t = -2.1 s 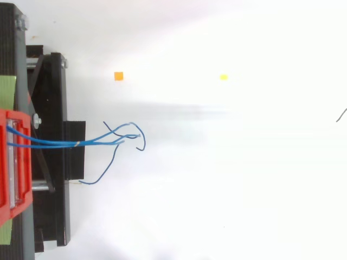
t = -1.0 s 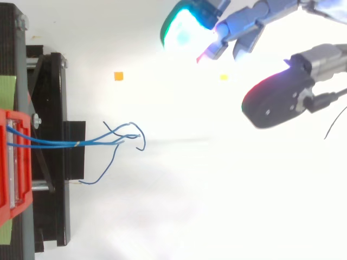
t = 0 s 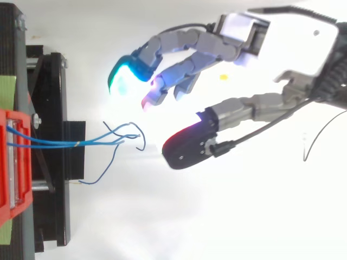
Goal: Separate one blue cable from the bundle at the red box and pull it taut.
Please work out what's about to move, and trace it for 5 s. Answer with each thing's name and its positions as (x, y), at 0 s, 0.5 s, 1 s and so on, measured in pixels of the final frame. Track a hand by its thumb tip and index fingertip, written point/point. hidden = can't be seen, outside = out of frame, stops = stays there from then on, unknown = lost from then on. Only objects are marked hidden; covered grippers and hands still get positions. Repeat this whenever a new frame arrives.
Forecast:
blue cable: (89, 140) (89, 140) (89, 142) (89, 145) (89, 149) (89, 151) (89, 156) (90, 155) (91, 159) (92, 163) (97, 165)
blue cable: (91, 141) (90, 142) (90, 143) (89, 146) (88, 150) (88, 153) (87, 157) (87, 156) (87, 160) (88, 164) (88, 170)
blue cable with tape mark: (85, 152) (84, 152) (84, 152) (84, 155) (84, 158) (84, 162) (82, 165) (81, 165) (82, 169) (82, 172) (80, 180)
robot hand with glowing fingertips: (161, 155)/(121, 103) (134, 164)/(101, 122) (111, 172)/(84, 140) (107, 176)/(82, 147) (103, 179)/(80, 155) (99, 183)/(77, 161) (97, 186)/(75, 167) (94, 186)/(75, 169) (95, 188)/(76, 174) (95, 190)/(77, 178) (102, 198)/(86, 182)

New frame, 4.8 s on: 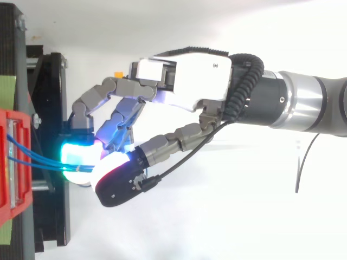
blue cable: (92, 165) (104, 165) (107, 165) (102, 164) (100, 163) (104, 166) (110, 168) (118, 166) (124, 163) (124, 159) (124, 158)
blue cable: (88, 166) (89, 177) (89, 178) (89, 176) (89, 175) (94, 176) (101, 173) (106, 168) (110, 165) (109, 163) (108, 162)
blue cable with tape mark: (81, 173) (77, 191) (73, 190) (72, 185) (72, 184) (72, 184) (73, 183) (75, 183) stops
robot hand with glowing fingertips: (96, 192)/(79, 181) (111, 209)/(98, 183) (106, 200)/(99, 184) (103, 198)/(100, 183) (101, 197)/(101, 183) (104, 202)/(104, 185) (123, 204)/(121, 186) (143, 200)/(140, 182) (147, 192)/(145, 177) (142, 182)/(143, 175) (139, 177)/(142, 175)

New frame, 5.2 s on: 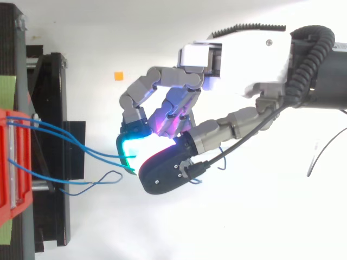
blue cable: (124, 157) (126, 153) (138, 141) (146, 140) (157, 135) (162, 134) stops
blue cable: (108, 161) (110, 158) (89, 148) (94, 160) (82, 155) (78, 152) stops
blue cable with tape mark: (76, 182) (76, 182) (76, 180) (74, 182) (69, 189) (67, 191) (67, 190) stops
robot hand with glowing fingertips: (138, 176)/(141, 174) (144, 172)/(149, 170) (157, 159)/(162, 157) (177, 158)/(182, 157) (207, 158)/(207, 155) (219, 158)/(217, 155) stops

